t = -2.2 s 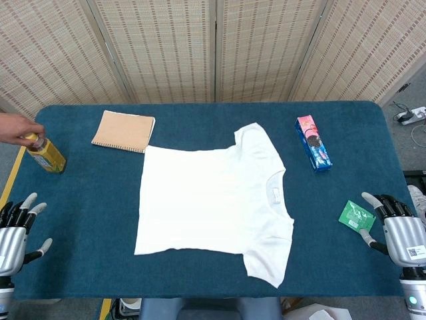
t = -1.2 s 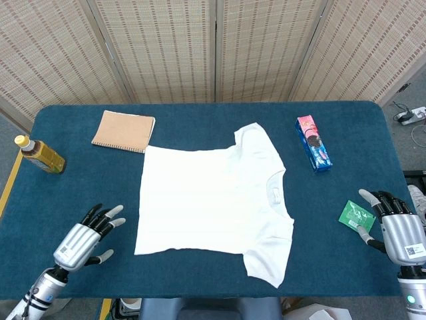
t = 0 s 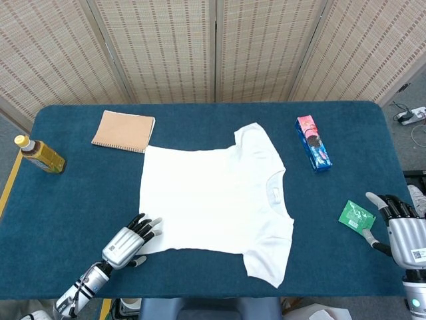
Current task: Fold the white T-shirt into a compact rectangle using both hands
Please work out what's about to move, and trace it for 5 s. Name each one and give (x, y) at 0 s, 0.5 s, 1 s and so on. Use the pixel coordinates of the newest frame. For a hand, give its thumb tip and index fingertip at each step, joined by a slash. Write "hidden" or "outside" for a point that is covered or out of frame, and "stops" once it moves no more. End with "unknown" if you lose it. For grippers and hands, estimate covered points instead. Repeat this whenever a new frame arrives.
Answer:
left robot hand: (145, 257)/(161, 232) (144, 254)/(158, 229) (145, 251)/(156, 231) (147, 245)/(153, 237) (146, 241)/(151, 238) stops
right robot hand: (365, 231)/(367, 194) (367, 231)/(370, 195) (367, 231)/(370, 195) (365, 231)/(368, 194) (336, 240)/(330, 209) (308, 248)/(296, 226) (295, 253)/(282, 235) (293, 253)/(281, 236) (294, 253)/(281, 237) (290, 251)/(277, 236) (286, 249)/(274, 237)

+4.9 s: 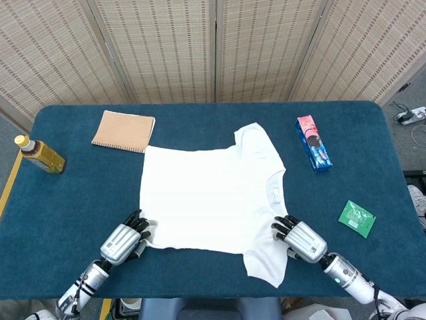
white T-shirt: (218, 201) (218, 201) (218, 201) (216, 200) (211, 203) (208, 218) (207, 233) (207, 244) (208, 241) (208, 234) (208, 232)
left robot hand: (146, 242)/(150, 239) (146, 241)/(150, 239) (145, 240)/(148, 237) (139, 237)/(142, 235) (126, 237)/(131, 234) (113, 251)/(118, 247) (97, 270)/(101, 265) (91, 283)/(96, 278) (96, 275)/(101, 270) (108, 253)/(112, 249) (121, 238)/(124, 233)
right robot hand: (288, 250)/(274, 237) (283, 248)/(272, 237) (281, 246)/(272, 238) (275, 247)/(268, 240) (270, 249)/(263, 242) (279, 265)/(272, 257) (293, 285)/(286, 276) (303, 295)/(297, 285) (301, 287)/(295, 277) (290, 267)/(284, 257) (286, 252)/(281, 242)

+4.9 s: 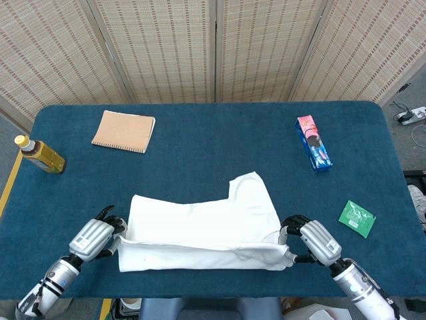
left robot hand: (119, 239)/(122, 235) (130, 229)/(134, 224) (131, 221)/(135, 215) (133, 215)/(138, 209) (135, 210)/(140, 204) (137, 206)/(142, 200) (135, 203)/(142, 191) (131, 198)/(139, 173) (117, 195)/(124, 167) (110, 200)/(116, 171) (108, 201)/(113, 172)
right robot hand: (286, 253)/(282, 243) (284, 245)/(279, 235) (278, 235)/(274, 225) (276, 229)/(272, 220) (276, 227)/(272, 217) (277, 225)/(273, 216) (277, 222)/(273, 213) (277, 216)/(273, 207) (275, 211)/(271, 203) (272, 209)/(268, 200) (275, 214)/(264, 185)

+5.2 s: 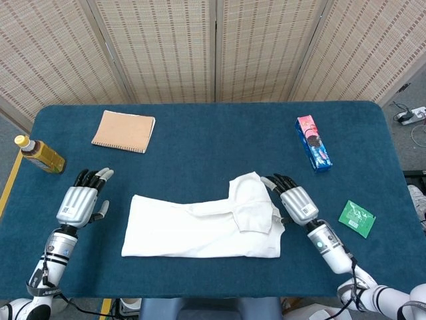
left robot hand: (107, 201)/(113, 172) (107, 203)/(112, 173) (106, 203)/(110, 173) (104, 202)/(108, 172) (101, 202)/(105, 171) (98, 202)/(101, 171) (94, 202)/(97, 171) (91, 202)/(95, 171) (95, 207)/(104, 178) (109, 214)/(125, 188) (125, 217)/(145, 197)
right robot hand: (276, 216)/(262, 179) (278, 235)/(263, 211) (273, 232)/(261, 215) (267, 227)/(260, 215) (264, 213)/(259, 204) (261, 195)/(259, 184) (264, 189)/(263, 173) (263, 183)/(261, 146) (284, 189)/(281, 153) (308, 203)/(304, 169) (307, 207)/(304, 174)

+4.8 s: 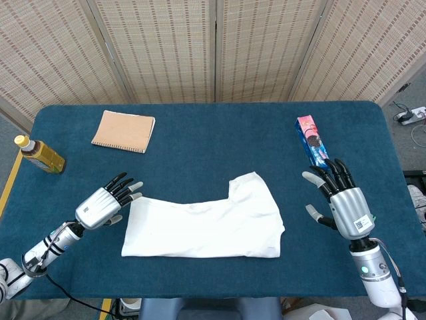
left robot hand: (121, 217)/(141, 195) (129, 219)/(149, 202) (130, 226)/(150, 210) (131, 225)/(150, 209) (132, 225)/(153, 209) (126, 224)/(146, 206) (133, 225)/(154, 208) (134, 227)/(154, 211) (135, 229)/(149, 220) (138, 230)/(148, 222) (140, 229)/(148, 223)
right robot hand: (308, 207)/(304, 173) (307, 208)/(304, 176) (309, 209)/(305, 179) (310, 208)/(307, 178) (311, 208)/(308, 178) (311, 208)/(308, 179) (313, 208)/(310, 179) (315, 209)/(313, 181) (315, 209)/(313, 182) (317, 208)/(315, 183) (319, 208)/(317, 183)

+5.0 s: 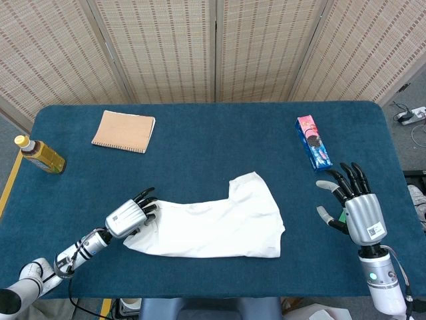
white T-shirt: (210, 225) (214, 224) (225, 224) (235, 222) (240, 222) (242, 221) stops
left robot hand: (140, 229)/(148, 223) (149, 227)/(157, 221) (178, 229)/(187, 221) (210, 226)/(219, 219) (242, 227)/(250, 221) (256, 224)/(264, 217) (274, 223)/(281, 216) (280, 227)/(290, 201) (274, 222)/(286, 194) (212, 204)/(224, 169) (171, 199)/(180, 157)
right robot hand: (319, 208)/(317, 183) (324, 206)/(323, 182) (333, 204)/(334, 180) (346, 203)/(349, 179) (356, 202)/(361, 178) (365, 200)/(370, 176) (374, 200)/(381, 175) (375, 199)/(383, 175) (373, 201)/(381, 176) (359, 204)/(360, 182) (350, 207)/(347, 189)

